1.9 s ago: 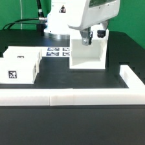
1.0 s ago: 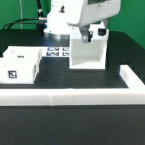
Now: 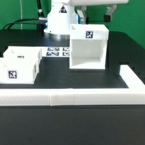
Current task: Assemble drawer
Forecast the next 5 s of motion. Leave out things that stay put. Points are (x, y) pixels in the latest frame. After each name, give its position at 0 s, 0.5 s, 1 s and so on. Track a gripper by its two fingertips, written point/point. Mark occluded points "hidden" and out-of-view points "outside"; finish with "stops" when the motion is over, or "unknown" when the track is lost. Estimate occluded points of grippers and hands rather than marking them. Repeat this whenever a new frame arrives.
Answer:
white drawer housing: (88, 46) (88, 46) (88, 46) (88, 46) (88, 46) (87, 46) (87, 48) (87, 54) (86, 64) (86, 65) (87, 64)
gripper: (87, 23)/(105, 22) (85, 20)/(107, 19) (89, 24)/(110, 23) (94, 31)/(114, 30) (95, 33)/(111, 32) (103, 32)/(104, 32) (103, 33)/(104, 33) (105, 39)/(106, 39) (105, 47)/(107, 47) (106, 48)/(108, 48) (109, 48)/(111, 48)

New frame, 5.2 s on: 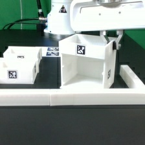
white drawer housing: (88, 63) (94, 63) (105, 61) (112, 62) (113, 65) (116, 66) stops
gripper: (112, 49)/(114, 49) (117, 50)/(119, 50) (122, 49)/(123, 49) (122, 52)/(123, 52) (125, 57)/(126, 57) (132, 58)/(133, 58) (132, 56)/(138, 59) (130, 54)/(141, 60) (123, 37)/(143, 38) (113, 37)/(139, 38) (105, 37)/(134, 36)

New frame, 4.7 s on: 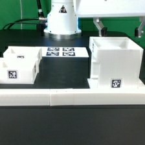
white drawer with knob: (16, 70) (16, 70) (16, 70) (16, 70) (16, 70) (16, 70) (16, 70) (16, 70) (17, 71) (22, 70) (30, 67)
gripper: (107, 36)/(135, 36) (97, 37)/(126, 34) (56, 36)/(83, 33) (57, 36)/(84, 34) (36, 49)/(61, 47) (32, 53)/(56, 51) (25, 65)/(49, 63) (25, 71)/(48, 70) (33, 71)/(42, 71) (37, 71)/(38, 71) (40, 69)/(42, 68)

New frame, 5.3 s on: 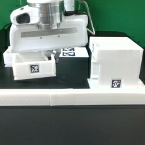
white drawer with knob: (34, 65) (41, 68) (48, 70) (56, 73) (60, 76) (62, 77) (67, 79) (71, 79) (73, 81) (77, 81) (80, 82)
gripper: (51, 63)/(52, 63) (51, 64)/(52, 64) (55, 65)/(56, 64) (53, 67)/(53, 67) (52, 69)/(52, 69) (54, 72)/(55, 71) (58, 73)/(58, 73) (62, 73)/(62, 73) (64, 74)/(64, 74) (64, 76)/(64, 75) (69, 76)/(69, 76)

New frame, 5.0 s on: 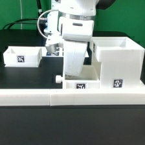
white drawer with knob: (80, 82) (82, 82) (81, 82) (83, 82) (84, 82) stops
gripper: (69, 76)/(69, 76) (70, 76)/(70, 76) (70, 76)/(70, 75) (71, 77)/(71, 76) (74, 77)/(73, 76) (73, 77)/(73, 76) (75, 75)/(74, 65) (65, 60)/(64, 50) (56, 64)/(55, 54) (49, 73)/(47, 62) (56, 78)/(55, 65)

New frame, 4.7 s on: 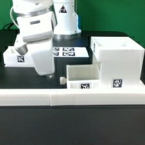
white drawer with knob: (84, 82) (85, 81) (86, 81) (86, 81) stops
gripper: (50, 76)/(49, 64) (59, 79)/(59, 65) (60, 79)/(63, 65) (59, 79)/(63, 65) (60, 80)/(60, 66) (59, 80)/(59, 66) (60, 80)/(60, 65) (59, 80)/(60, 65) (60, 84)/(60, 68) (59, 81)/(62, 64) (59, 76)/(60, 60)

